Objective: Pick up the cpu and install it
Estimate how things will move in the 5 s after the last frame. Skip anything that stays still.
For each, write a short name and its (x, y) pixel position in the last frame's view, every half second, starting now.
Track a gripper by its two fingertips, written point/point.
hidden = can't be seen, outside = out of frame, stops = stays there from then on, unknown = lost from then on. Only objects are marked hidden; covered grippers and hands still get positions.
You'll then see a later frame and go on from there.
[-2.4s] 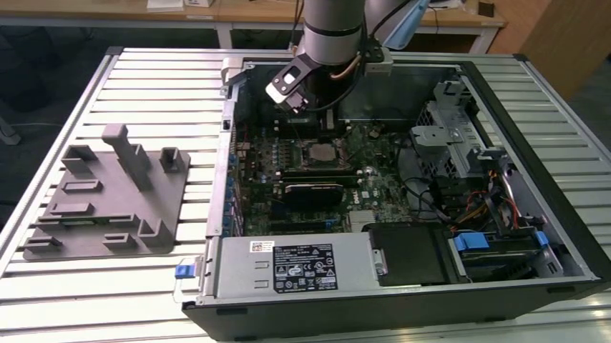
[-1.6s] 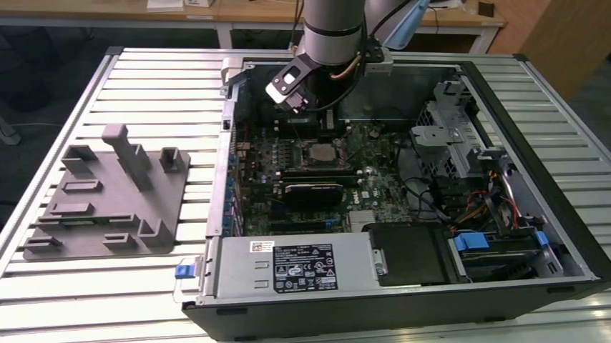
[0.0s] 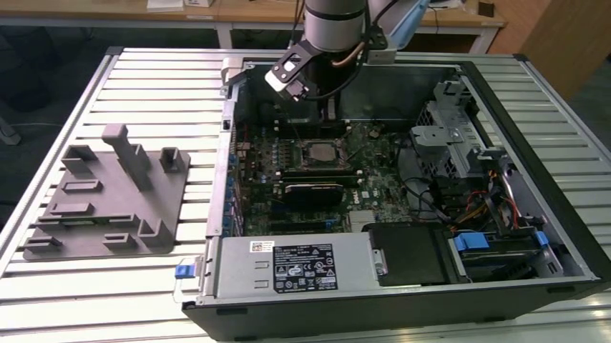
gripper: (325, 134)/(325, 133) (326, 129)/(326, 129) (326, 126)/(326, 125) (327, 123)/(327, 123) (333, 123)/(333, 123) (342, 123)/(342, 122) (351, 123)/(351, 122) (361, 123)/(361, 122) (369, 124)/(369, 124) (373, 127)/(373, 127) (376, 130)/(375, 130)

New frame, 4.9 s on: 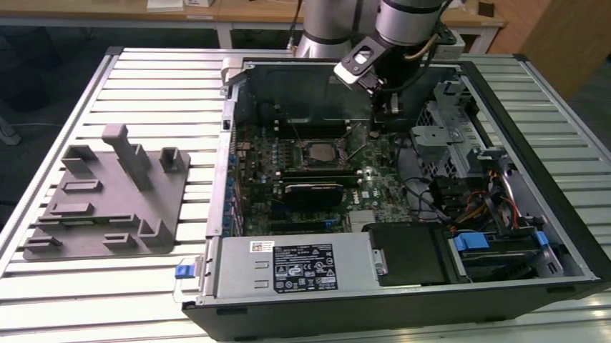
metal CPU socket load plate: (351, 144) (351, 144) (351, 144) (351, 144) (347, 143) (343, 142) (339, 142) (335, 142) (331, 145) (327, 148) (323, 152)
gripper: (375, 130)/(375, 129) (375, 133)/(375, 133) (373, 136)/(373, 136) (373, 136)/(373, 136) (370, 136)/(370, 136) (363, 136)/(363, 136) (353, 137)/(353, 136) (349, 137)/(349, 136) (349, 137)/(349, 137) (348, 137)/(348, 137) (342, 138)/(342, 138)

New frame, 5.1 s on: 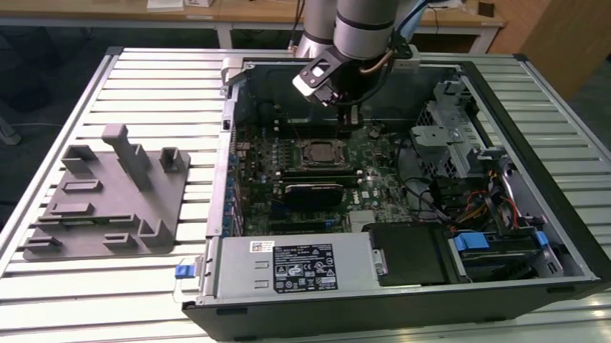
gripper: (341, 138)/(341, 138) (337, 140)/(337, 140) (333, 142)/(333, 142) stops

